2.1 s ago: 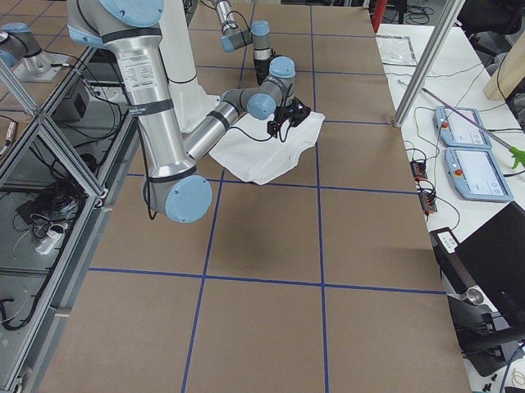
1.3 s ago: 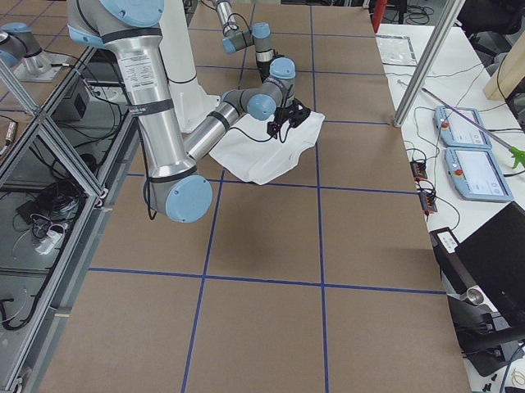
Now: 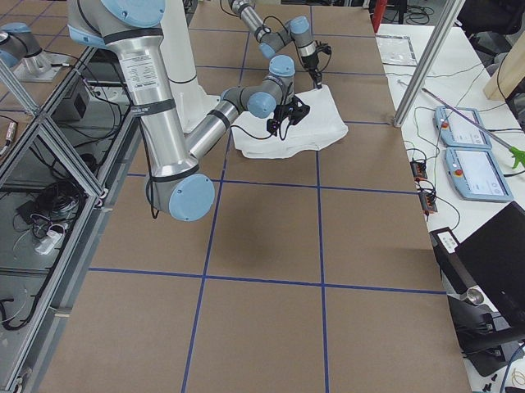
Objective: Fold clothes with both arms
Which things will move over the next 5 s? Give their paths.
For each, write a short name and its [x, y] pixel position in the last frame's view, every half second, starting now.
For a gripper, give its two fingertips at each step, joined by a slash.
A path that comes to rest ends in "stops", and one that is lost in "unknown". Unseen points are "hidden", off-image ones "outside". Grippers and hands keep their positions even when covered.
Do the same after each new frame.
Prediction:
white garment: [290, 125] [297, 123] [304, 122] stops
robot's left gripper: [333, 89]/[333, 89] [351, 90]/[352, 90] [341, 76]/[346, 78] [334, 67]/[338, 68] [334, 66]/[338, 68] [334, 65]/[338, 66] stops
robot's right gripper: [290, 121]/[276, 135] [286, 120]/[273, 133] [275, 120]/[264, 133] [265, 118]/[260, 131] [257, 122]/[257, 133] [257, 128]/[258, 138] [253, 138]/[254, 149] [254, 131]/[250, 143] [261, 124]/[248, 135] [262, 127]/[248, 137] [261, 130]/[248, 139]

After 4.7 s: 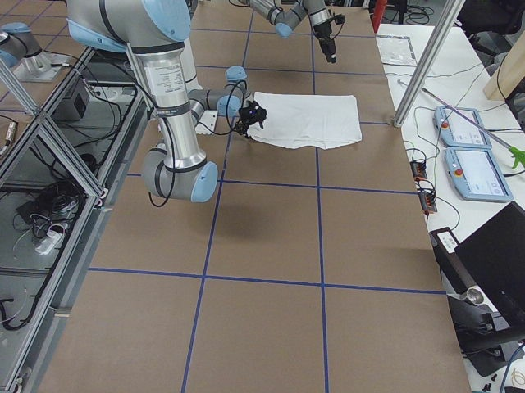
white garment: [306, 121] [306, 121] [306, 121] [305, 121] [305, 121] [304, 121] [304, 121] [304, 121] [300, 121] [290, 120] [280, 120]
robot's left gripper: [331, 63]/[335, 64] [331, 63]/[335, 64] [331, 63]/[335, 64] [321, 64]/[326, 64] [284, 83]/[289, 84] [260, 94]/[264, 97] [257, 94]/[261, 98] [255, 96]/[258, 99] [256, 98]/[256, 98] [245, 94]/[245, 94] [230, 84]/[231, 84]
robot's right gripper: [261, 130]/[248, 139] [260, 131]/[250, 137] [254, 134]/[253, 134] [254, 130]/[253, 131] [253, 129]/[252, 130] [253, 129]/[252, 130] [253, 129]/[252, 130] [253, 129]/[252, 130] [253, 128]/[252, 129] [241, 125]/[240, 126] [228, 117]/[227, 117]

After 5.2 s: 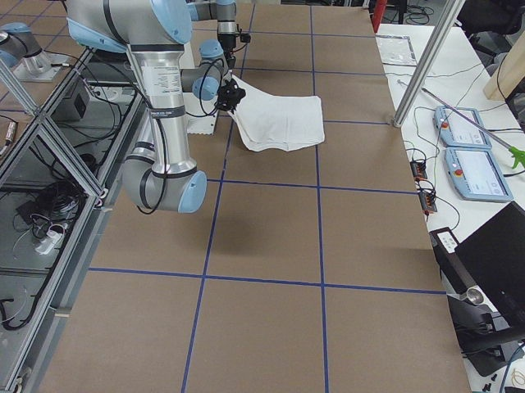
white garment: [277, 120] [287, 122] [291, 122] [293, 123] stops
robot's left gripper: [230, 80]/[230, 80] [260, 77]/[260, 77] [291, 82]/[291, 82] [323, 83]/[326, 85] [332, 72]/[335, 75] [335, 46]/[335, 50] [332, 19]/[328, 23] [329, 2]/[324, 8] outside/[321, 7] outside/[320, 7] [321, 1]/[319, 9]
robot's right gripper: [233, 114]/[232, 114] [265, 111]/[264, 112] [295, 122]/[294, 123] [330, 132]/[323, 140] [347, 133]/[337, 148] [350, 163]/[346, 182] [350, 202]/[352, 225] [336, 229]/[340, 255] [331, 232]/[335, 259] [327, 234]/[330, 261] [324, 226]/[326, 252]

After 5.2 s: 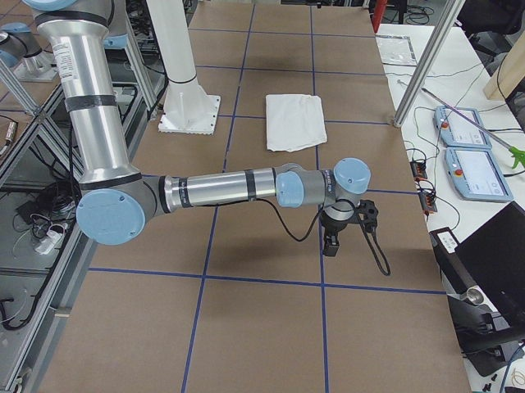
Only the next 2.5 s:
robot's right gripper: [324, 224]/[325, 249] [320, 223]/[321, 247] [317, 223]/[319, 247] [320, 220]/[322, 245] [316, 231]/[316, 257] [314, 233]/[314, 259]

